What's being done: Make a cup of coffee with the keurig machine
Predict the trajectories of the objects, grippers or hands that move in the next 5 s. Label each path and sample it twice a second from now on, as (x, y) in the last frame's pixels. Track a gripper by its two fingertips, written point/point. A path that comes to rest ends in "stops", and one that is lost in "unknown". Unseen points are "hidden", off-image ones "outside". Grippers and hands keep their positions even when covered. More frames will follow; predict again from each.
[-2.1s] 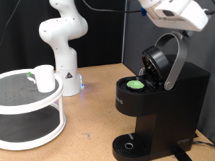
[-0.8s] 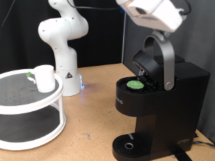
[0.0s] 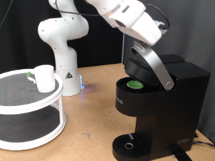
black coffee machine lid with silver handle: (149, 67) (147, 70) (145, 73) (144, 76) (143, 78) (143, 79) stops
robot gripper: (149, 46)/(148, 44) (141, 48)/(140, 47) (133, 53)/(132, 52) (128, 59)/(127, 57) (125, 62)/(124, 61) (123, 64)/(122, 63) (120, 69)/(120, 68) (119, 72)/(118, 71) (118, 73)/(117, 72) (116, 74)/(115, 73) (115, 72)/(114, 70)

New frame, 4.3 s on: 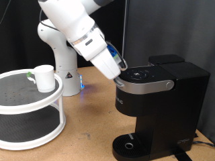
robot gripper: (116, 75)/(115, 73) (115, 72)/(114, 71) (114, 70)/(114, 69) (112, 66)/(112, 64) (109, 58)/(109, 57) (98, 46)/(99, 45) (89, 40)/(90, 38) (84, 40)/(86, 37) (77, 37)/(79, 34) (75, 36)/(77, 33) (62, 35)/(64, 32)

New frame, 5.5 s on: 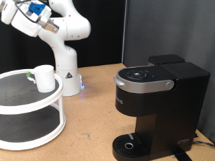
robot gripper: (57, 31)/(58, 29) (39, 26)/(40, 23) (23, 22)/(25, 19) (18, 23)/(19, 21) (19, 30)/(20, 28) (19, 42)/(20, 40) (20, 55)/(22, 52) (21, 64)/(25, 54) (22, 71)/(28, 57) (25, 75)/(30, 60) (26, 79)/(31, 64)

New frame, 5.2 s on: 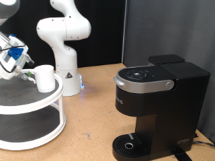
robot gripper: (27, 79)/(32, 64) (28, 75)/(32, 68) (29, 71)/(31, 68) (27, 65)/(29, 63) (24, 64)/(27, 60) (20, 64)/(25, 57) (19, 72)/(28, 62) (25, 80)/(33, 67) (31, 80)/(37, 69) (33, 79)/(36, 72) (32, 78)/(35, 74)

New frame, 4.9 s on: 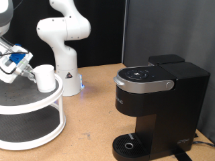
white mug with green tape on handle: (44, 78) (44, 72) (45, 63) (53, 64) (60, 65) (73, 71) (75, 74) (79, 83) (82, 94) (86, 103) (93, 110)
robot gripper: (33, 78)/(35, 74) (33, 72)/(35, 68) (34, 63)/(36, 59) (41, 64)/(43, 60) (48, 64)/(50, 61) (60, 69)/(62, 66) (63, 72)/(65, 68) (67, 81)/(69, 78) (71, 92)/(73, 88) (75, 101)/(77, 97) (83, 108)/(85, 104)

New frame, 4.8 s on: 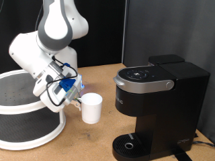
white mug with green tape on handle: (90, 108) (99, 113) (108, 118) (116, 123) (123, 127) (129, 132) (131, 135) stops
robot gripper: (79, 106)/(81, 102) (88, 111)/(90, 107) (97, 117)/(99, 113) (105, 121)/(106, 117) (112, 126)/(114, 122) (118, 131)/(120, 127) (119, 134)/(121, 129) (119, 139)/(121, 124) (109, 131)/(112, 114) (99, 120)/(103, 103) (91, 110)/(95, 93)

